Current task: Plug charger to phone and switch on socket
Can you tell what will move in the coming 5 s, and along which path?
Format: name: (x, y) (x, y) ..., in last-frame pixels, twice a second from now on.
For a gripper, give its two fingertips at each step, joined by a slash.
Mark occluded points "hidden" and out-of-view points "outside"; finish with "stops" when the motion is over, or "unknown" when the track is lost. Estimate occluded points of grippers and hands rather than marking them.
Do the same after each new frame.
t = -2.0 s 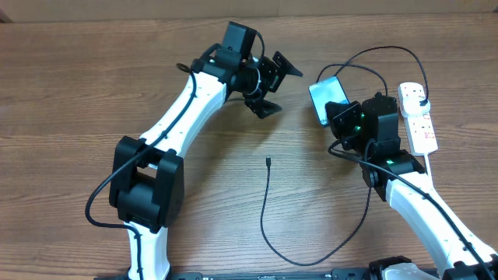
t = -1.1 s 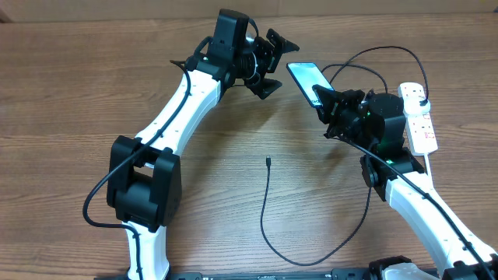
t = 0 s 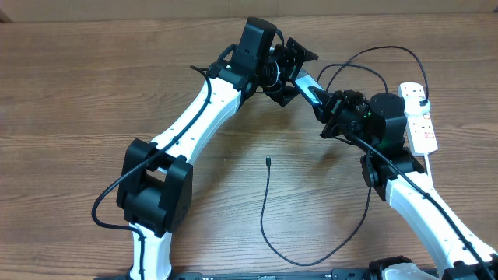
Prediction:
blue-screen Galaxy phone: (308, 86) (308, 86) (300, 82) (293, 79) (237, 65) (202, 62) stops
robot's left gripper: (300, 89)/(316, 57) (305, 79)/(310, 68) (307, 75)/(307, 74) (288, 66)/(288, 65) (233, 47)/(233, 46) (211, 42)/(211, 42) stops
robot's right gripper: (308, 92)/(308, 92) (308, 92)/(308, 92) (311, 84)/(305, 97) (315, 73)/(299, 109) (306, 78)/(309, 106) (302, 113)/(328, 132) (262, 165)/(296, 168) (263, 166)/(297, 169) (263, 170)/(291, 170) (260, 170)/(279, 169) (261, 171)/(272, 169)

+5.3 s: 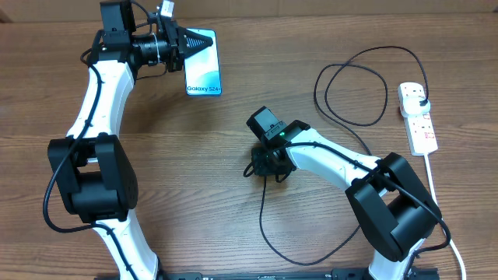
blue-screen Galaxy phone: (202, 62) (202, 62) (202, 63) (202, 63) (201, 63) (199, 63) (199, 63) (199, 56) (202, 46) (216, 40) (217, 41)
black charger cable plug: (265, 162) (264, 161) (264, 160) (265, 160) (264, 161) (261, 161) (261, 160) (246, 135) (232, 112) (222, 93) (226, 88)
robot's left gripper: (211, 42)/(211, 42) (211, 42)/(211, 42) (212, 43)/(212, 42) (213, 43)/(213, 43) (211, 43)/(211, 42) (210, 42)/(210, 42) (210, 42)/(210, 42) (209, 36)/(209, 35) (207, 19)/(207, 19) (223, 18)/(223, 17) (224, 18)/(224, 18)
robot's right gripper: (262, 170)/(268, 169) (259, 167)/(267, 166) (256, 163)/(268, 161) (262, 162)/(274, 162) (259, 167)/(267, 166) (261, 167)/(262, 167) (262, 167)/(262, 167) (250, 140)/(250, 140) (231, 122)/(231, 122) (224, 101)/(224, 101) (230, 94)/(230, 94)

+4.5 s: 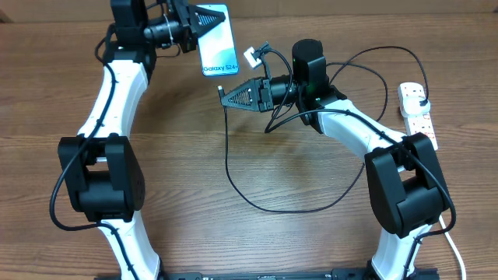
blue-screen Galaxy phone: (216, 40) (217, 41) (218, 42) (223, 42) (223, 41) (214, 36) (211, 30) (213, 31) stops
black charger cable plug: (222, 93) (226, 88) (228, 86) (228, 86) (228, 85) (228, 84) (227, 81) (225, 77) (224, 77) stops
robot's left gripper: (223, 18)/(223, 17) (224, 18)/(224, 18) (224, 19)/(224, 19) (226, 18)/(226, 18) (231, 20)/(232, 20) (215, 11)/(215, 11) (217, 2)/(217, 1) (218, 3)/(218, 2) (221, 3)/(221, 3) (224, 5)/(225, 4) (225, 9)/(225, 8)
robot's right gripper: (224, 101)/(224, 101) (230, 94)/(230, 94) (230, 93)/(230, 93) (230, 93)/(230, 93) (230, 93)/(230, 93) (230, 92)/(230, 92) (229, 89)/(229, 89) (228, 80)/(228, 80) (223, 85)/(223, 85) stops

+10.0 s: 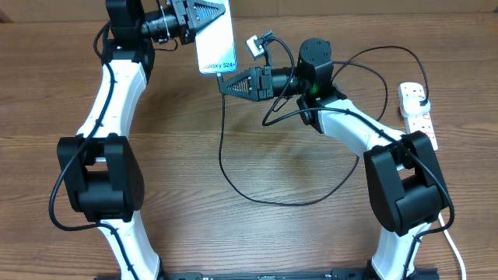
blue-screen Galaxy phone: (215, 37) (216, 36) (217, 39) (197, 37) (214, 54) (232, 71) (246, 87) (257, 100) (260, 106) stops
black charger cable plug: (220, 80) (221, 79) (220, 81) (201, 80) (216, 96) (231, 112) (245, 125) (256, 133) (261, 137) stops
robot's left gripper: (224, 11)/(224, 11) (225, 10)/(225, 9) (228, 13)/(228, 12) (205, 12)/(205, 11) (201, 18)/(201, 17) (232, 56)/(232, 56) (258, 68)/(258, 67) (266, 89)/(267, 89) (267, 90)/(267, 89) (262, 87)/(262, 87) (261, 90)/(262, 90)
robot's right gripper: (223, 87)/(223, 87) (223, 84)/(223, 84) (222, 79)/(224, 80) (224, 70)/(229, 75) (257, 74)/(270, 91) (283, 84)/(308, 96) (305, 83)/(331, 97) (305, 84)/(332, 97) (306, 88)/(332, 101) stops

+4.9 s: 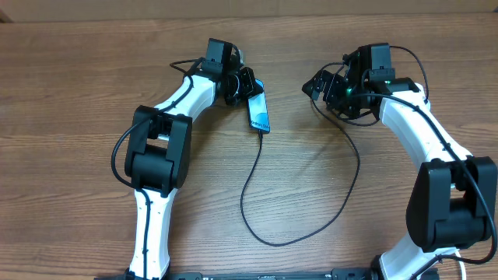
robot's left gripper: (261, 90)/(262, 90) (262, 91)/(263, 91) (261, 92)/(265, 90) (260, 93)/(268, 88) (259, 94)/(272, 86) (256, 94)/(279, 79) (253, 97)/(277, 81) (241, 102)/(267, 85) (239, 103)/(266, 86) (233, 92)/(265, 82) (213, 83)/(251, 79)

